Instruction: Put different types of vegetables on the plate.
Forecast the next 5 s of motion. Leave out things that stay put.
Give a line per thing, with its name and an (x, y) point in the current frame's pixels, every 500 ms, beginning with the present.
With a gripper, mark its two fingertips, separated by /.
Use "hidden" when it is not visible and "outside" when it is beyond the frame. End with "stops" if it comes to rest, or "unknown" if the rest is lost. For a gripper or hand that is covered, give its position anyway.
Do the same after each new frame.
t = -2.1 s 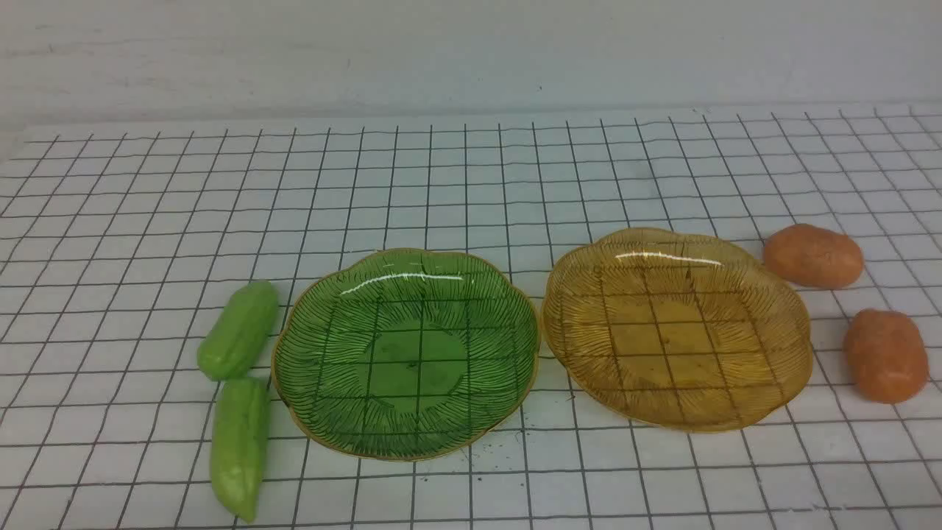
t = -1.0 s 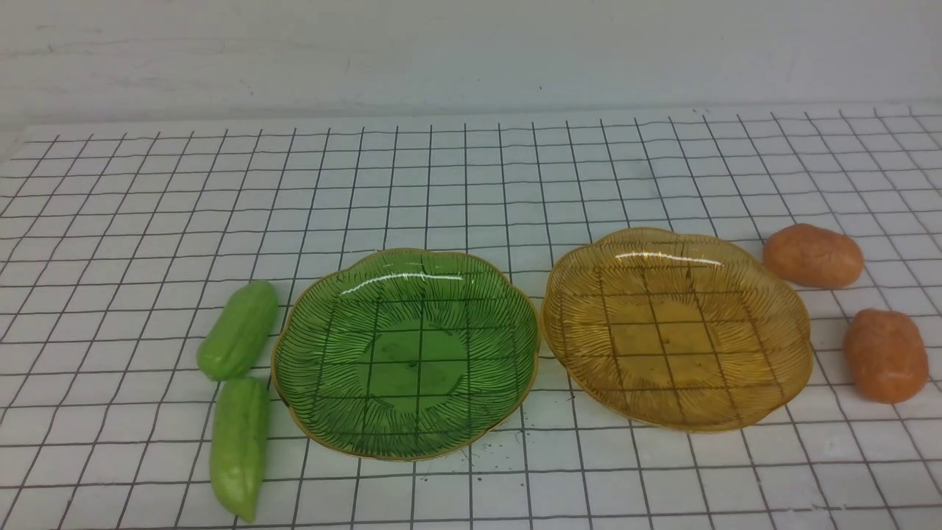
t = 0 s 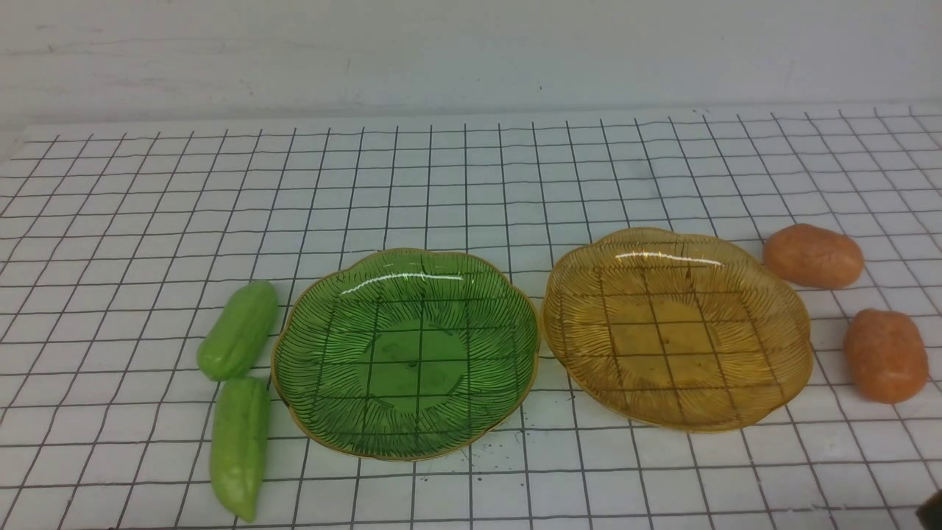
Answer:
brown potato: (886, 355) (886, 355) (886, 355) (886, 354) (910, 333) (856, 314) (726, 321) (703, 331) stops
robot's left gripper: outside (125, 500)/(125, 500) outside outside outside outside outside outside stops
robot's right gripper: outside outside (941, 379)/outside (881, 333)/(933, 341) (853, 355)/(923, 360) (866, 290)/outside (698, 327)/(761, 314) (754, 212)/(834, 197) (795, 238)/(859, 228) (792, 238)/(855, 227) (823, 243)/(890, 229)

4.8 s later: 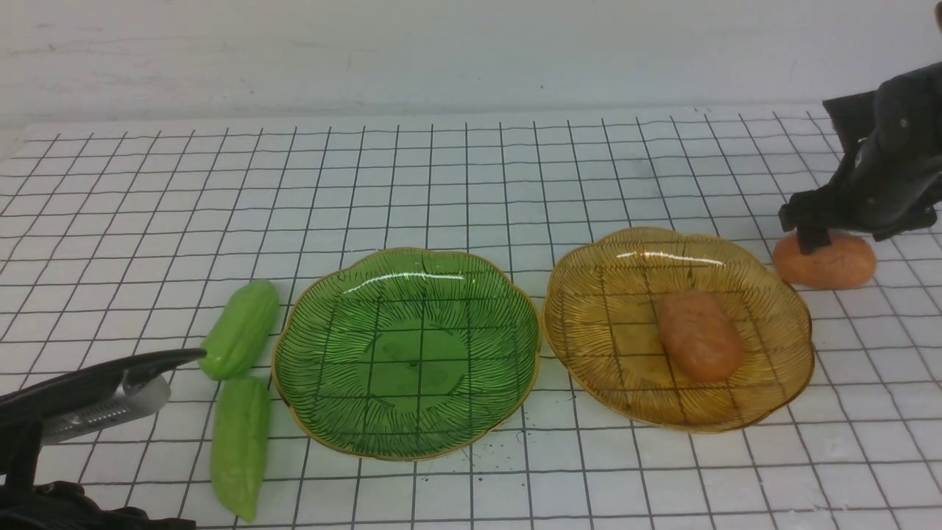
brown potato: (824, 259) (824, 256) (824, 256) (824, 256) (824, 256) (826, 252) (860, 213) (806, 248) (760, 305) (768, 325) (768, 324)
robot's left gripper: outside outside outside outside outside outside outside outside outside (136, 486)/(184, 477) (186, 463)/(226, 451)
robot's right gripper: (811, 248)/(877, 234) (842, 233)/(914, 219) (860, 262)/(934, 247) (851, 269)/(914, 241) (839, 280)/(878, 236) (818, 288)/(850, 243) (845, 251)/(884, 216) (747, 295)/(797, 292) (722, 320)/(796, 319) (800, 338)/(880, 341) (905, 412)/outside

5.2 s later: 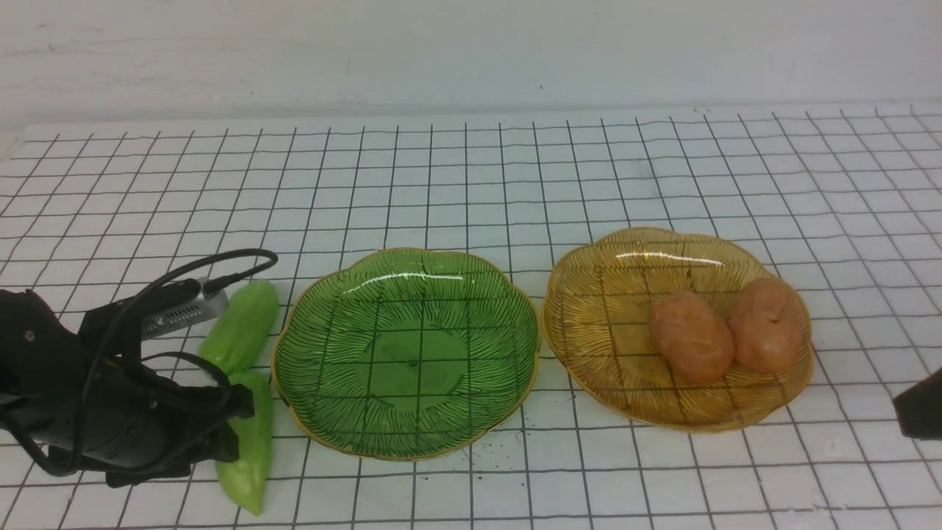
pointed green cucumber: (244, 440) (255, 424) (261, 424) (252, 432) (228, 453) (363, 337) (431, 347) stops
robot's left gripper: (193, 465)/(233, 453) (215, 453)/(246, 440) (215, 461)/(265, 435) (221, 467)/(270, 440) (204, 482)/(247, 466) (345, 332)/(387, 326) (392, 300)/(454, 301) (182, 264)/(246, 271) (185, 319)/(221, 323) (190, 315)/(252, 325) (195, 335)/(238, 344)

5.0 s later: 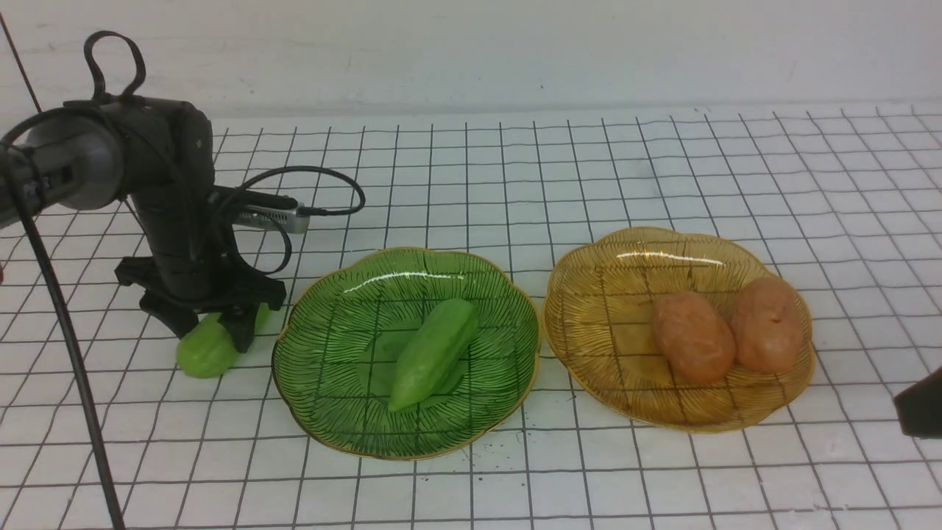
rounded green cucumber: (224, 333) (312, 291) (364, 323) (392, 337) (388, 336) stops
robot's left gripper: (198, 336)/(241, 345) (306, 303)/(350, 304) (354, 313)/(405, 318) (367, 292)/(384, 294) (377, 274)/(377, 274) (356, 220)/(356, 220) (343, 153)/(343, 153) (214, 141)/(214, 141) (154, 434)/(154, 434) outside outside
robot's right gripper: (912, 416)/outside (912, 416)/outside outside outside outside outside outside stops

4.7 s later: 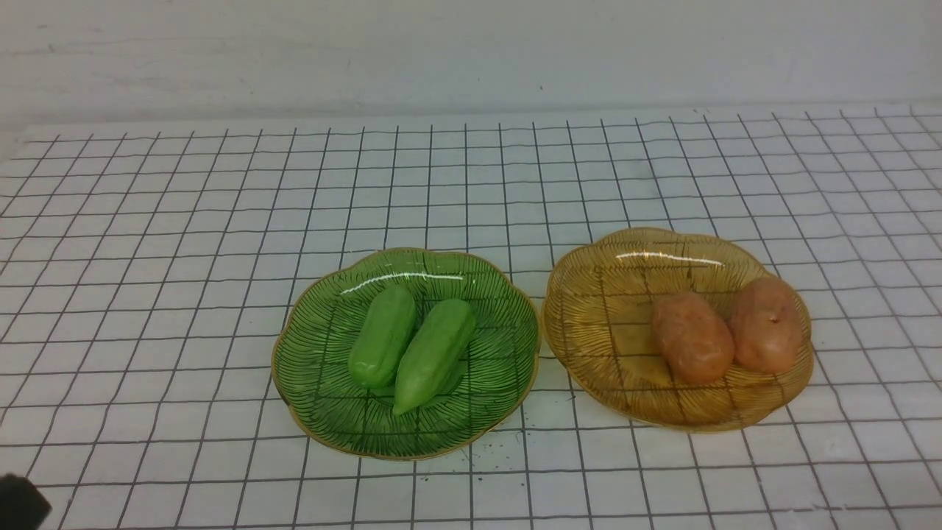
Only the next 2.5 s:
robot's left gripper: (23, 485)/(23, 485) outside (77, 492)/(77, 492) outside stops

